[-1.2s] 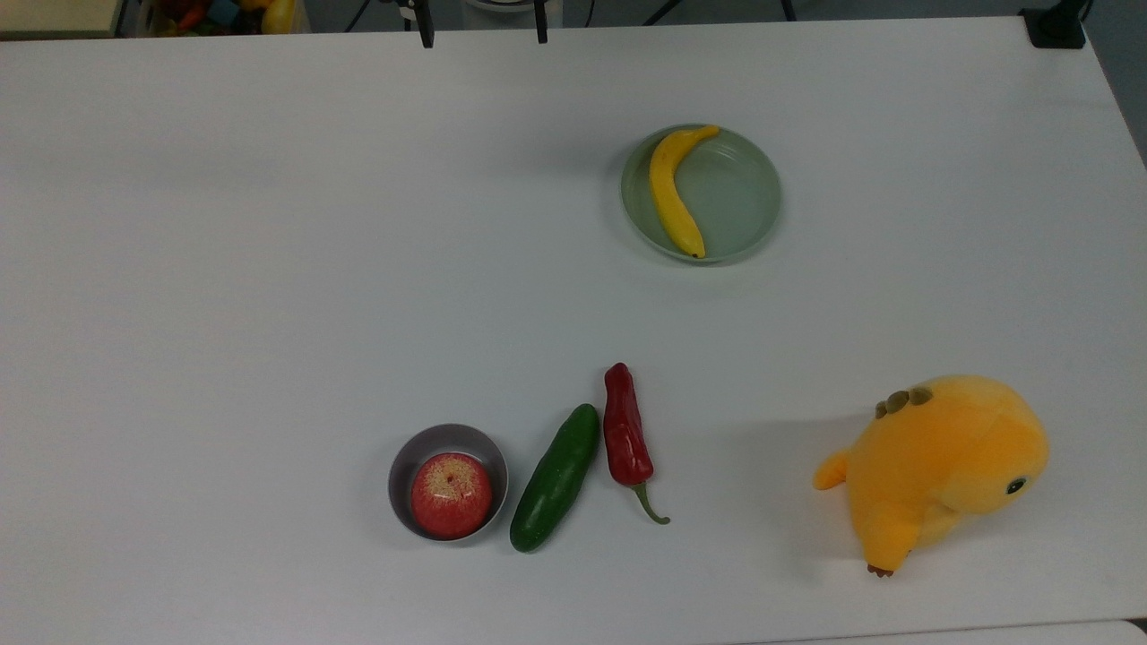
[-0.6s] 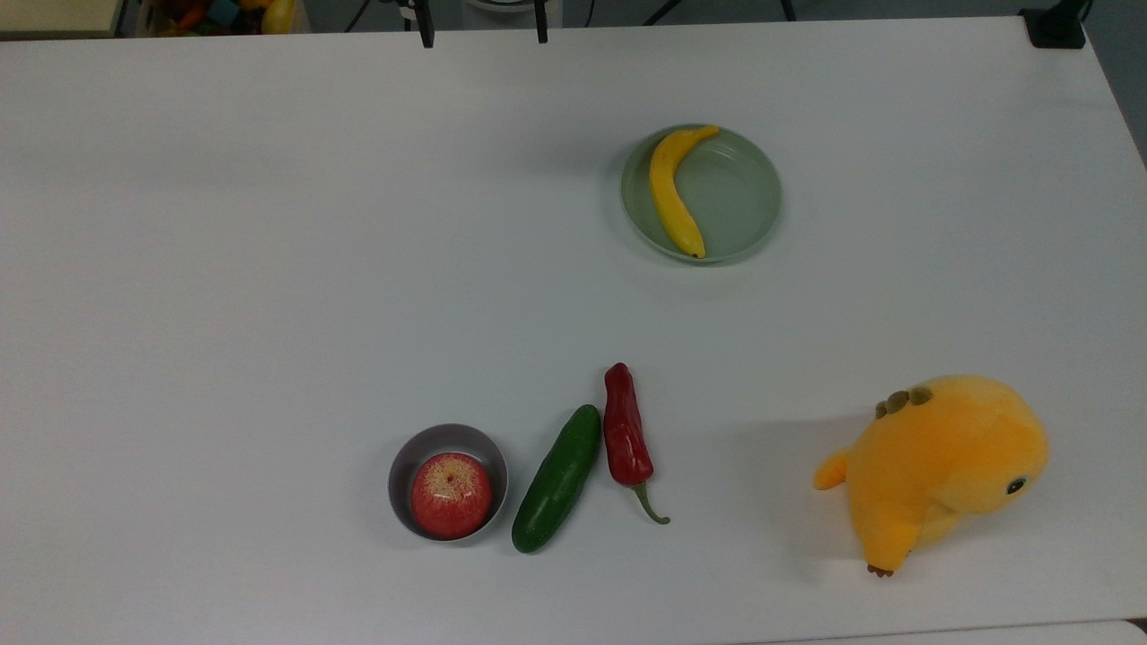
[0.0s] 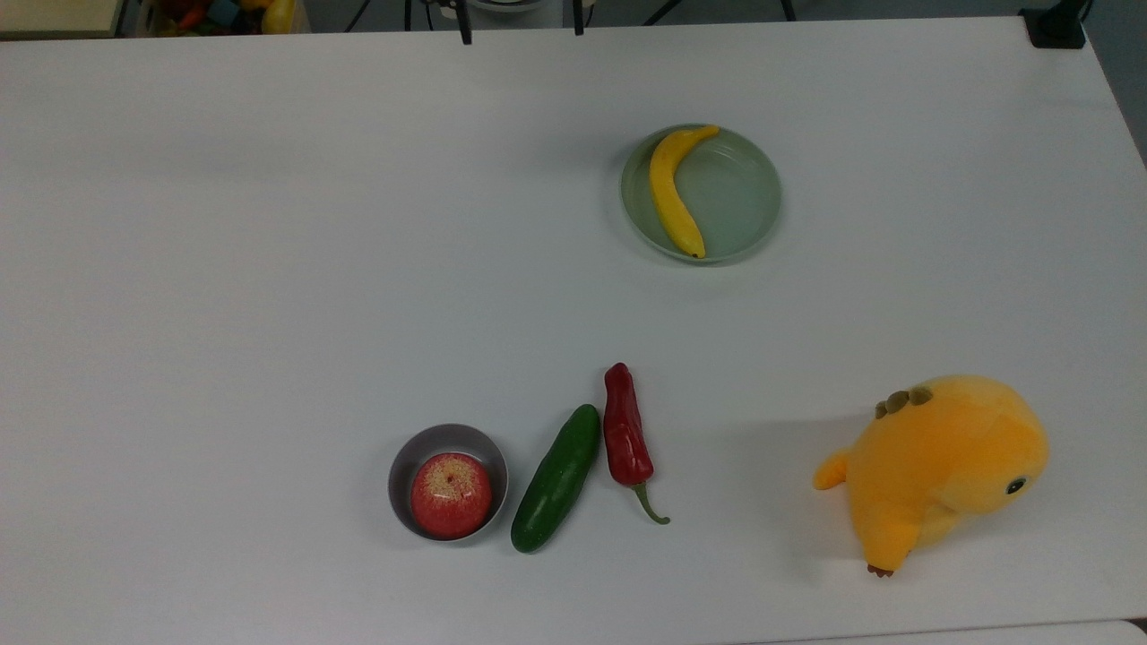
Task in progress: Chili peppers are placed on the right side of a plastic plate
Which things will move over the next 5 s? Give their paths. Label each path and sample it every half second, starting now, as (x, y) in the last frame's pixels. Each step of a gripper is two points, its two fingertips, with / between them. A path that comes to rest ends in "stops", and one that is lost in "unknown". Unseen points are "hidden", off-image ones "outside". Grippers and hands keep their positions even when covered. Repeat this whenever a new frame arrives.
red chili pepper: (627, 439) (627, 439) (627, 439) (627, 439) (627, 439) (627, 439) (627, 439) (632, 442) (624, 407) (609, 344) (579, 210)
gripper: (470, 38)/(570, 30) (503, 128)/(605, 118) (545, 245)/(643, 239) (584, 329)/(675, 330) (594, 369)/(679, 370) (593, 383)/(675, 384) (596, 395)/(657, 396) (613, 400)/(639, 400) (618, 397)/(645, 397) (589, 304)/(618, 307) (548, 133)/(578, 131)

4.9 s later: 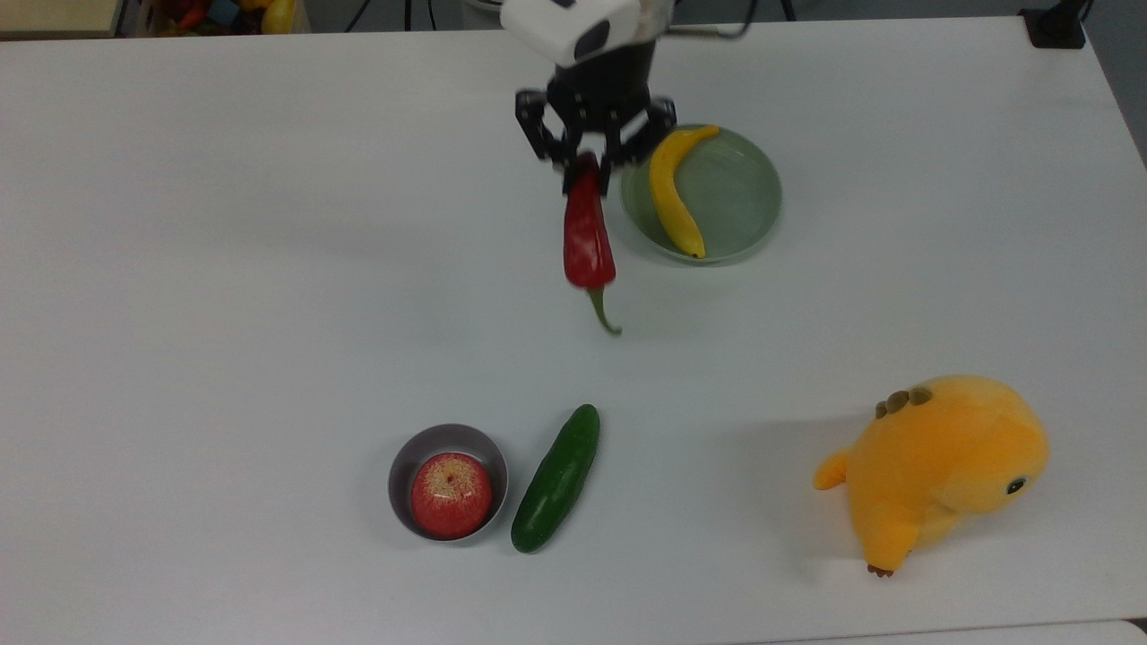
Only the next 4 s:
red chili pepper: (588, 238) (557, 144) (569, 163) (582, 178) stops
gripper: (566, 190)/(596, 191) (525, 90)/(551, 85) (538, 127)/(562, 123) (565, 139)/(590, 133) (546, 133)/(617, 121) (552, 106)/(631, 102) (504, 7)/(595, 17) outside outside

